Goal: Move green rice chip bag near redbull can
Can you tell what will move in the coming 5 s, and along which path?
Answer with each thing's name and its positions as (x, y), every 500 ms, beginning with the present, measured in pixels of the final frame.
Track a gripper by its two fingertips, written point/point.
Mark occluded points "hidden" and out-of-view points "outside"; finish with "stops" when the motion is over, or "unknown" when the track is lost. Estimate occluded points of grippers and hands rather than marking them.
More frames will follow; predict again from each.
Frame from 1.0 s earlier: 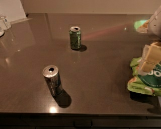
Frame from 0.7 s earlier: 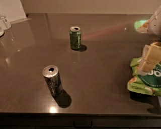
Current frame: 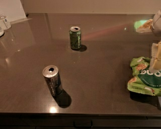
green rice chip bag: (149, 77) (149, 77) (149, 77) (149, 77) (149, 77) (148, 77) (145, 76) (142, 75) (138, 72) (128, 70) (116, 70)
robot gripper: (136, 31)/(150, 72) (135, 34)/(159, 74) (136, 41)/(160, 80) (137, 48)/(160, 87) (138, 52)/(160, 92) (137, 57)/(160, 93) (134, 64)/(156, 89) (132, 68)/(151, 85) (132, 68)/(146, 80) (122, 65)/(133, 78) (112, 64)/(119, 77)

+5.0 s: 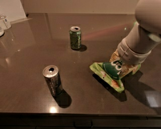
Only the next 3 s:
green rice chip bag: (116, 70) (110, 70) (104, 71) (101, 73) (97, 75) (92, 75) (85, 76)
robot gripper: (112, 64)/(119, 77) (105, 64)/(111, 76) (100, 65)/(105, 77) (96, 67)/(100, 79) (92, 69)/(96, 81) (87, 70)/(92, 82) (83, 71)/(88, 82)

